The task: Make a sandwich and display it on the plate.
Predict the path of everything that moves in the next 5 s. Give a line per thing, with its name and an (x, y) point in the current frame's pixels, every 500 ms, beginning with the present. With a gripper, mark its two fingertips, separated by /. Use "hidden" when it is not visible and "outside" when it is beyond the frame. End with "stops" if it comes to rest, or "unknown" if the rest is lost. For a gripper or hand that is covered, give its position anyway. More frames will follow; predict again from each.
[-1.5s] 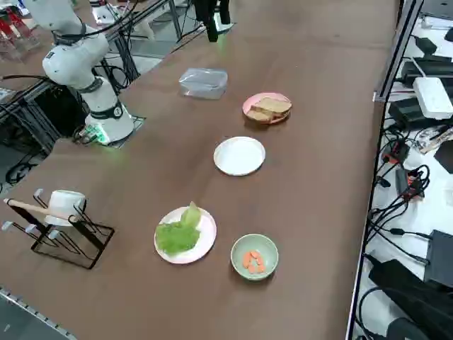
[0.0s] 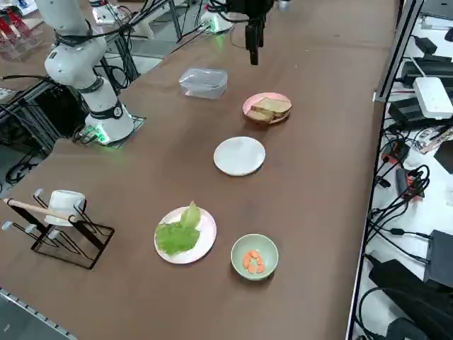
gripper: (254, 63)/(260, 46) (270, 79)/(270, 61) (288, 89)/(283, 70) (308, 89)/(303, 72) (308, 101)/(300, 84) (305, 107)/(296, 88) (297, 113)/(287, 95) (293, 114)/(283, 97) (291, 117)/(281, 99) (287, 120)/(278, 104) (286, 120)/(278, 107)

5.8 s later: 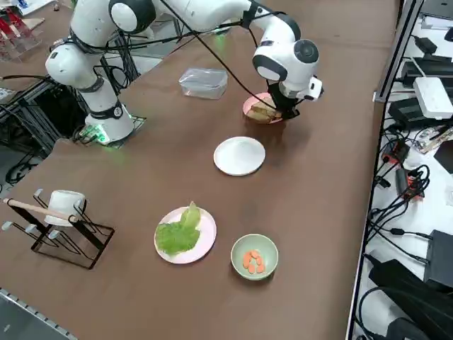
bread slice: (272, 107) (272, 106) (268, 97) (262, 86) (248, 107) (242, 129) (241, 143) (243, 148) (246, 144) stops
gripper: (284, 117)/(280, 111) (282, 113)/(281, 112) (282, 102)/(281, 101) (275, 86)/(275, 84) (254, 108)/(255, 106) (240, 132)/(240, 130) (232, 143)/(233, 142) (234, 149)/(235, 147) (237, 145)/(238, 144) stops

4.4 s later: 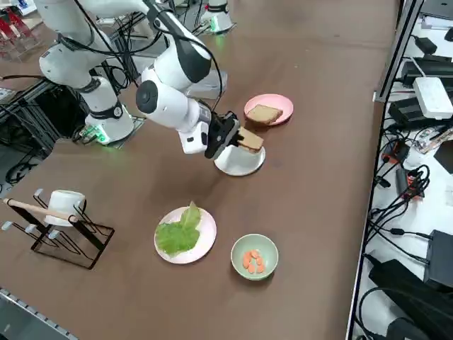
bread slice: (248, 140) (247, 142) (246, 144) (245, 148) (244, 153) stops
gripper: (238, 143)/(239, 141) (237, 145)/(238, 143) (237, 146)/(238, 144) (236, 149)/(237, 146) (230, 157)/(238, 143) (225, 164)/(238, 141) (213, 182)/(226, 156) (215, 205)/(224, 177) (233, 231)/(232, 204) (242, 245)/(237, 218) (247, 253)/(241, 228)

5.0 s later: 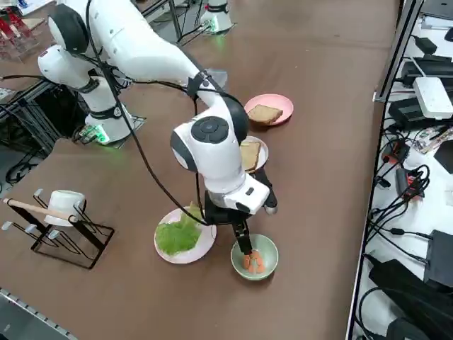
green bowl: (254, 257) (254, 259) (255, 254) (258, 241) (259, 201) (261, 160) (259, 137) (255, 131) (252, 129) (251, 130) (251, 133)
baby carrots: (253, 261) (253, 263) (254, 259) (258, 248) (259, 208) (260, 167) (259, 144) (256, 138) hidden hidden hidden
gripper: (247, 253)/(241, 228) (247, 252)/(244, 240) (249, 246)/(248, 244) (252, 226)/(252, 224) (255, 172)/(254, 171) (264, 135)/(265, 133) (263, 122)/(263, 121) (263, 114)/(263, 113) (258, 113)/(259, 112) (256, 115)/(256, 114) (251, 119)/(251, 117)

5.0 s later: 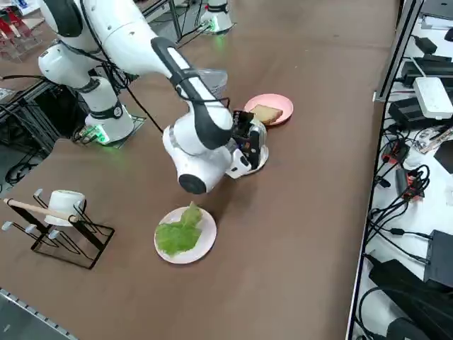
green bowl: (251, 133) (251, 134) (250, 135) (249, 134) (247, 131) (246, 129) (244, 128) (243, 128) (242, 127) (248, 176) (254, 224)
gripper: (251, 119)/(251, 117) (248, 119)/(248, 117) (245, 120)/(245, 119) (245, 120)/(245, 119) (243, 116)/(243, 115) (240, 115)/(240, 114) (242, 115)/(241, 114) (243, 115)/(243, 114) (244, 125)/(244, 123) (246, 171)/(246, 170) (252, 213)/(252, 211)

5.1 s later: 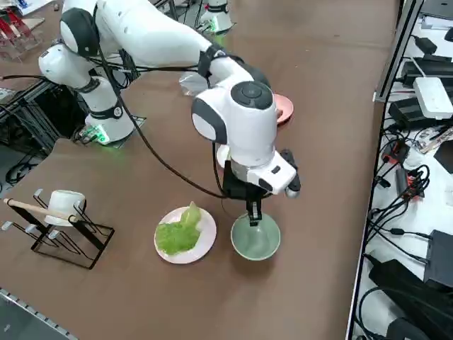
green bowl: (256, 237) (255, 247) (254, 258) stops
gripper: (253, 221)/(253, 220) (254, 243)/(254, 242) (255, 247)/(255, 245) (254, 251)/(253, 242) (255, 251)/(253, 224) (248, 213)/(252, 188) (218, 207)/(226, 183) (185, 220)/(193, 197) (175, 235)/(182, 212) (177, 236)/(182, 216) (175, 237)/(180, 218)

